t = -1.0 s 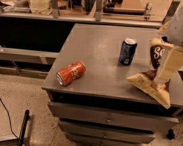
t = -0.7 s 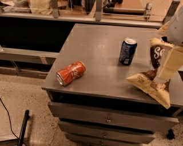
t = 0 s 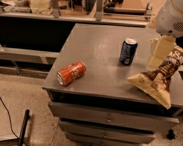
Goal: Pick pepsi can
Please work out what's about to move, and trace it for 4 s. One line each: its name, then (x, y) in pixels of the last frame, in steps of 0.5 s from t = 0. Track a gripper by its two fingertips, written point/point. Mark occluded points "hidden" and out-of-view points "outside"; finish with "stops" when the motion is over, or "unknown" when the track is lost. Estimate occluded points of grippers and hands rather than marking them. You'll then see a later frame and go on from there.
blue pepsi can: (128, 52) (128, 52) (128, 52) (128, 52) (128, 52) (128, 52) (128, 52) (131, 47) (135, 40)
robot gripper: (152, 69)/(146, 28) (140, 63)/(141, 26) (128, 56)/(135, 25) (124, 56)/(133, 28) (122, 58)/(132, 32) (123, 56)/(130, 39) (124, 54)/(129, 46) (128, 49)/(132, 41) (132, 42)/(136, 34)

